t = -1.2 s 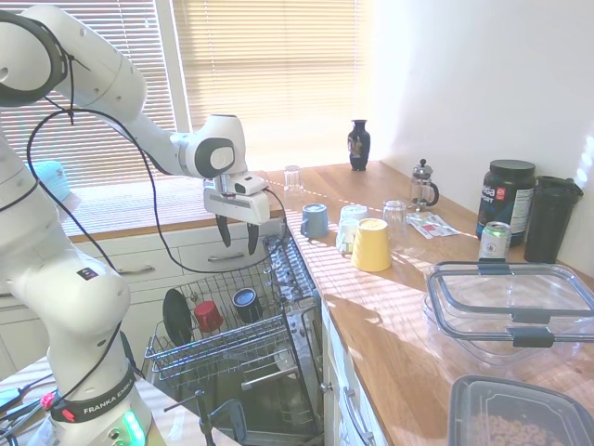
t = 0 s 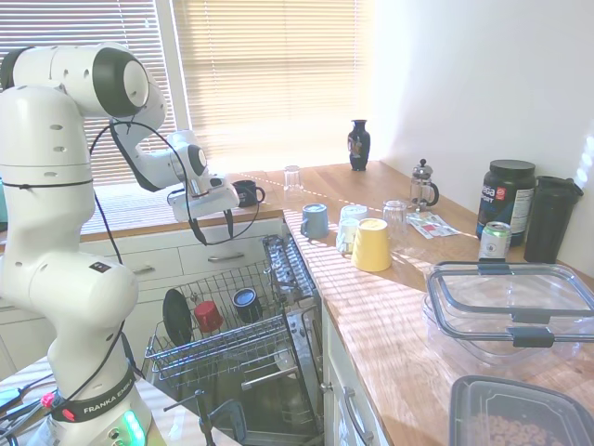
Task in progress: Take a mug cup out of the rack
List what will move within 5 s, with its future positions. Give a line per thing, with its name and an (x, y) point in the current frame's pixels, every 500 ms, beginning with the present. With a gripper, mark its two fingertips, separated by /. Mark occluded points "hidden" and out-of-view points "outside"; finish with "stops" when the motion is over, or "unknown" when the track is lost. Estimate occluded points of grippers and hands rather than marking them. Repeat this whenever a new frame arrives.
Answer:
dark blue mug: (247, 305) (247, 305) (247, 305) (247, 305) (247, 305) (247, 305) (247, 305) (248, 307) (244, 300) (239, 294) (239, 261)
gripper: (233, 236)/(209, 242) (243, 259)/(220, 265) (252, 269)/(231, 276) (257, 280)/(237, 287) (260, 291)/(240, 298) (263, 295)/(243, 301) (260, 297)/(245, 301) (253, 303)/(248, 304) (251, 303)/(249, 303) (245, 287)/(244, 288) (238, 263)/(237, 264)

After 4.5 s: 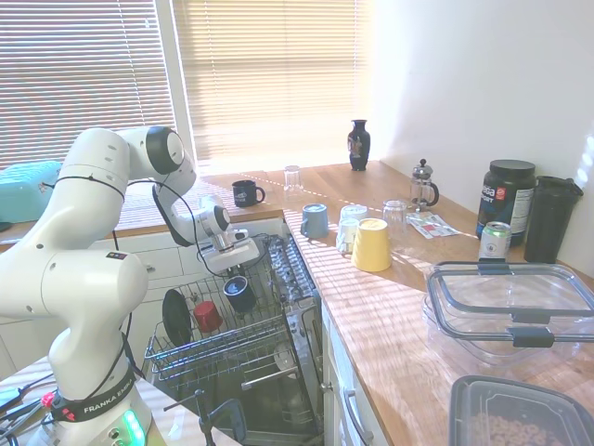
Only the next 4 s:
dark blue mug: (239, 294) (239, 261) (247, 230) (288, 220) (314, 228) (321, 231) (324, 232) stops
gripper: (245, 287)/(244, 288) (238, 263)/(237, 264) (256, 224)/(255, 225) (297, 213)/(296, 213) (320, 223)/(319, 223) (326, 230)/(324, 231) (328, 233)/(327, 234) (329, 233)/(328, 234) (335, 230)/(328, 233)

